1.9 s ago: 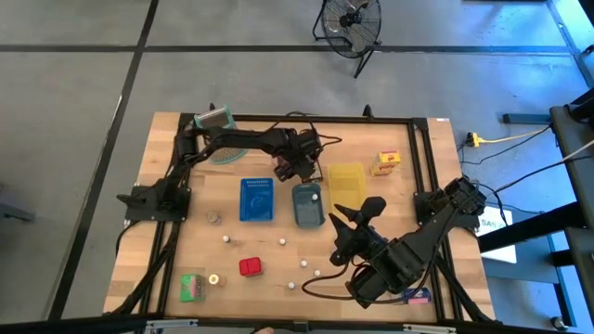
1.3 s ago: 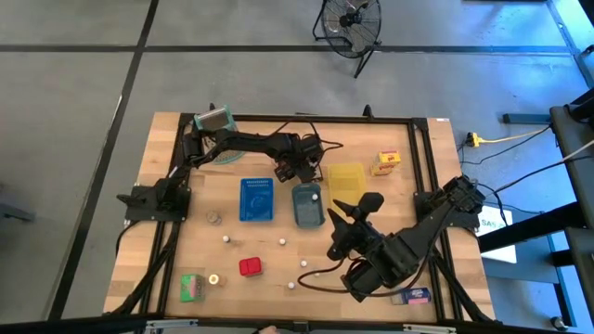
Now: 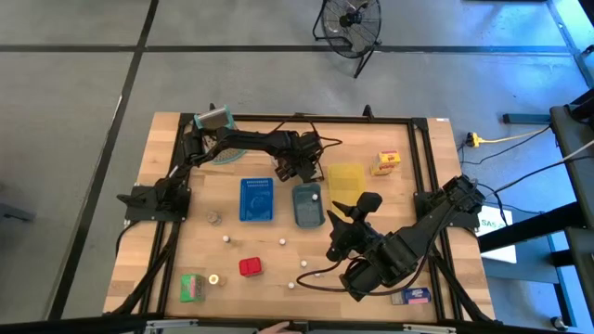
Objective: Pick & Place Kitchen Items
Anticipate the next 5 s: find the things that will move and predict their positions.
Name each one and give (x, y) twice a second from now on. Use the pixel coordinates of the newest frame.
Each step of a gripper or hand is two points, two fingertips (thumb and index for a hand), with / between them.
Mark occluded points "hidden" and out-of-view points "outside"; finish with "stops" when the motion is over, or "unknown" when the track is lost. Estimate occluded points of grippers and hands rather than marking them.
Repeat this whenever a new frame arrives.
human hand: (300, 332)/(289, 323) (300, 332)/(291, 327) (299, 332)/(291, 328) (298, 332)/(296, 329) (296, 332)/(301, 329) (297, 332)/(307, 329) (300, 332)/(309, 328) (306, 332)/(304, 327) (304, 332)/(295, 326) (292, 332)/(285, 325) (278, 332)/(280, 328)

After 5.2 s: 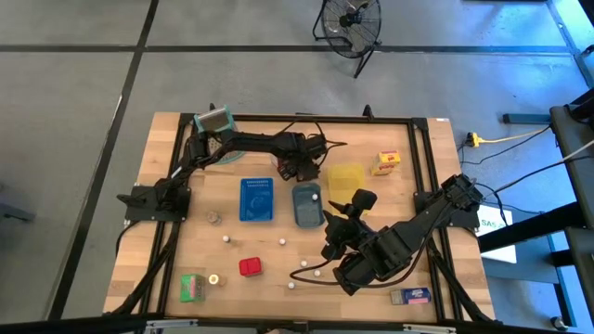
robot's left gripper: (310, 162)/(297, 171) (307, 170)/(294, 179) (306, 171)/(292, 180) (304, 173)/(293, 180) (303, 175)/(295, 180) (301, 175)/(300, 176) (302, 171)/(301, 172) (305, 165)/(304, 166) (304, 160)/(303, 161) (303, 153)/(303, 153) (295, 154)/(294, 154)

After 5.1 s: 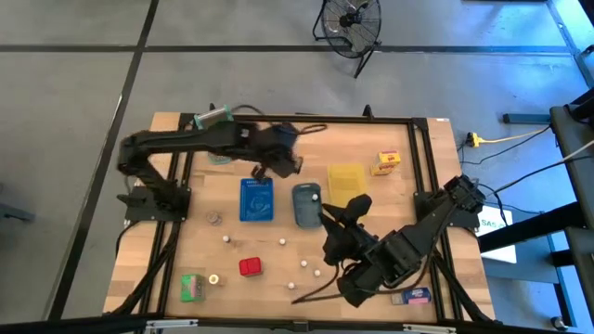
orange-brown snack bag: (292, 166) (276, 190) (269, 222) (266, 239) (269, 240) (270, 239) (279, 236) (294, 231) (309, 226) (307, 232) (300, 237)
robot's left gripper: (291, 160)/(290, 161) (279, 194)/(278, 195) (267, 230)/(266, 232) (268, 246)/(267, 248) (273, 244)/(271, 245) (274, 242)/(273, 243) (273, 243)/(272, 245) (279, 234)/(275, 240) (263, 190)/(260, 199) (264, 237)/(260, 244) (267, 254)/(262, 263)
robot's right gripper: (319, 213)/(322, 205) (302, 247)/(304, 239) (294, 259)/(299, 249) (285, 249)/(291, 233) (272, 261)/(276, 237) (265, 251)/(269, 226) (265, 255)/(266, 244) (267, 255)/(267, 255) (301, 233)/(301, 233) (303, 231)/(303, 231) (293, 243)/(293, 243)

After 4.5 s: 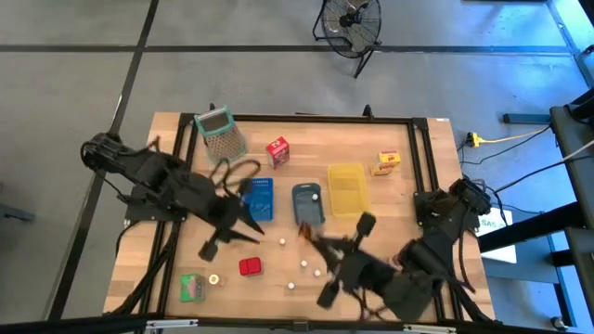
orange-brown snack bag: (307, 232) (300, 237) (293, 243) (290, 245) (290, 245) (290, 246) (290, 247) (290, 248) (290, 249) (291, 250) (287, 240)
robot's left gripper: (264, 237)/(260, 244) (267, 254)/(262, 263) (280, 235)/(277, 244) (283, 227)/(278, 240) (284, 225)/(278, 242) (287, 228)/(281, 246) (292, 226)/(285, 243) (292, 230)/(285, 247) (296, 236)/(288, 252) (290, 247)/(290, 247) (290, 245)/(290, 245)
robot's right gripper: (303, 231)/(303, 231) (293, 243)/(293, 243) (288, 245)/(288, 245) (288, 246)/(288, 246) (288, 246)/(288, 245) (288, 245)/(288, 245) (287, 249)/(287, 249) (287, 249)/(287, 249) (287, 249)/(287, 249) (287, 249)/(287, 249) (296, 253)/(301, 241)

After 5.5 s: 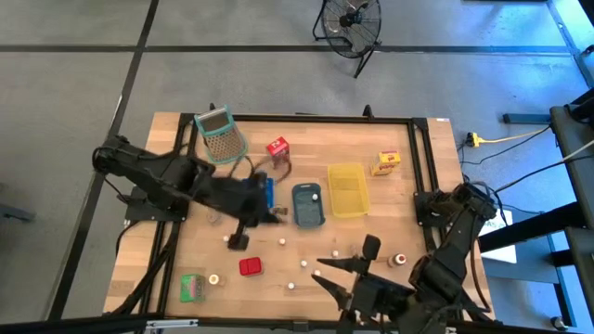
orange-brown snack bag: (278, 214) (270, 212) (259, 198) (251, 189) (249, 187) stops
robot's left gripper: (275, 230)/(275, 230) (270, 209)/(270, 209) (257, 197)/(257, 197) (247, 191)/(247, 191) (249, 187)/(249, 187) (247, 180)/(247, 180) (244, 180)/(244, 180) stops
robot's right gripper: (312, 274)/(317, 260) (308, 283)/(311, 270) (303, 294)/(305, 281) (296, 285)/(298, 272) (293, 288)/(295, 275) (293, 293)/(293, 280) (293, 294)/(293, 280) (289, 287)/(289, 274) stops

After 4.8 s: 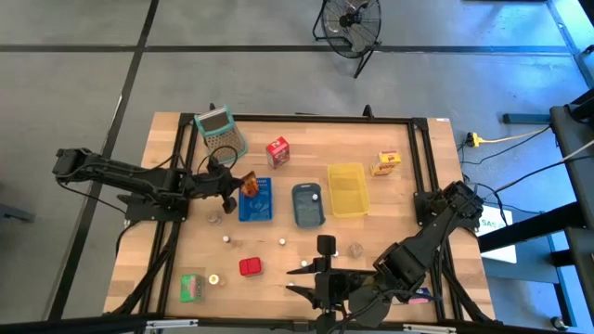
robot's left gripper: (244, 181)/(244, 182) (242, 178)/(245, 184) (242, 175)/(246, 183) (241, 173)/(244, 180) (243, 177)/(245, 185) (245, 171)/(246, 180) (241, 164)/(241, 174) (245, 157)/(247, 167) (252, 154)/(254, 164) (258, 158)/(261, 168) (257, 157)/(260, 167)
robot's right gripper: (287, 286)/(287, 273) (287, 286)/(287, 273) (287, 288)/(287, 275) (289, 288)/(289, 275) (285, 289)/(286, 265) (287, 263)/(291, 241) (313, 240)/(315, 222) (344, 224)/(350, 205) (343, 219)/(349, 202) (355, 212)/(360, 193) (389, 182)/(396, 165)

